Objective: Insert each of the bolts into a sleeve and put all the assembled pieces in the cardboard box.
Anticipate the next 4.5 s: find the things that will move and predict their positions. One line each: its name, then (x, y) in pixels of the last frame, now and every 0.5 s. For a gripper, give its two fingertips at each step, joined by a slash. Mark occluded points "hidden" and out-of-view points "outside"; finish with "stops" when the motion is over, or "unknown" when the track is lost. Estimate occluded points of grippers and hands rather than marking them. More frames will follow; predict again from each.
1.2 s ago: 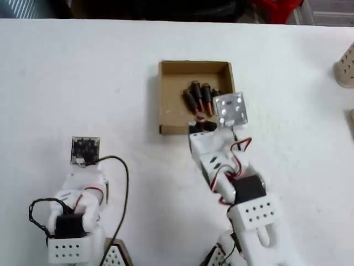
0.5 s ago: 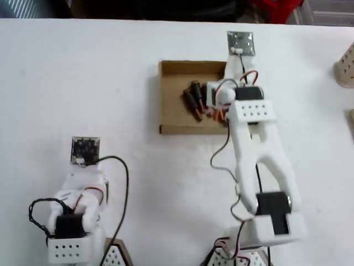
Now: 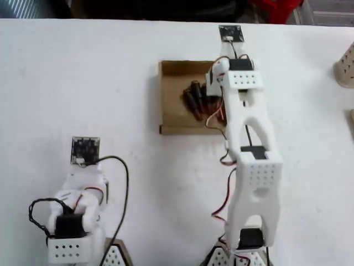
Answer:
right gripper: (217, 95)/(227, 95) (218, 93)/(230, 93) (224, 88)/(237, 88) (247, 75)/(260, 77) (272, 74)/(286, 76) (261, 124)/(276, 127) (239, 174)/(254, 175) (226, 188)/(239, 187) (226, 186)/(236, 185) (226, 186)/(236, 185)

